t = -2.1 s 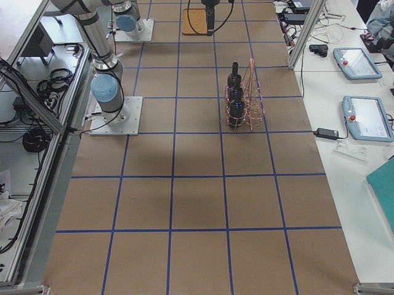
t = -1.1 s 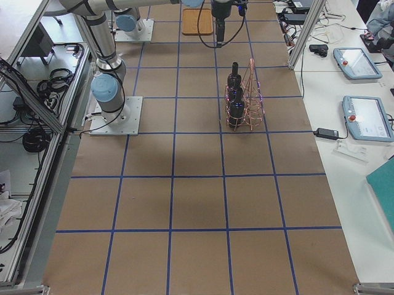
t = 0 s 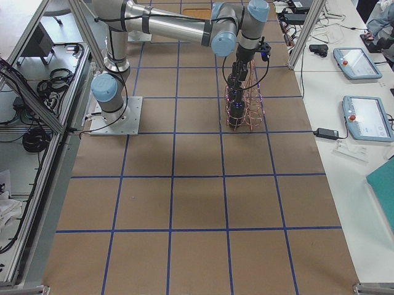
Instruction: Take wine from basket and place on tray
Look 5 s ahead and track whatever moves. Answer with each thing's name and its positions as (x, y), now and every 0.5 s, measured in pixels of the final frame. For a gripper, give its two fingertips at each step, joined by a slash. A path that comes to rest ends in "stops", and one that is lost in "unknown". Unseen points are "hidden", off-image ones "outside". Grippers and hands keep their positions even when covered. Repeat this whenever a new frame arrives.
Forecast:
dark wine bottle: (235, 95) (235, 95) (233, 88) (230, 79) (217, 69) (200, 57) (197, 47) (194, 38) (191, 33) stops
robot's right gripper: (238, 72)/(239, 84) (236, 78)/(237, 86) (238, 78)/(238, 83) (235, 61)/(235, 65) (214, 46)/(214, 50) (200, 34)/(200, 38) (191, 23)/(189, 26) (191, 16)/(189, 19) (191, 14)/(189, 17) (190, 14)/(187, 18) (195, 8)/(191, 17)

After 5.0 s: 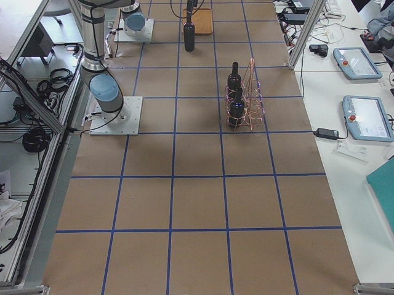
robot's left gripper: outside outside outside outside/(189, 1) outside/(187, 6) (188, 1)/(185, 8) (187, 7)/(184, 15) (188, 11)/(185, 18) (188, 13)/(185, 19) (187, 15)/(185, 20) (187, 17)/(186, 19)
robot's right gripper: (196, 8)/(191, 17) (201, 12)/(199, 22) (205, 19)/(206, 30) (206, 24)/(207, 35) (210, 24)/(211, 36) stops

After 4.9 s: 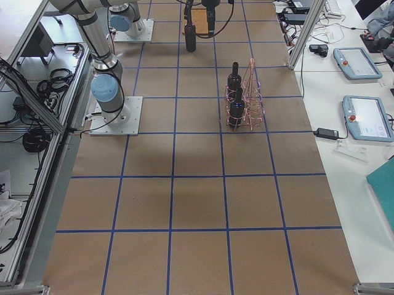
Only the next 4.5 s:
dark wine bottle: (190, 35) (193, 31) (198, 19) (199, 10) (199, 7) (199, 7) stops
robot's left gripper: (187, 17)/(186, 19) (189, 12)/(189, 15) outside/(194, 2) outside outside outside outside outside outside outside

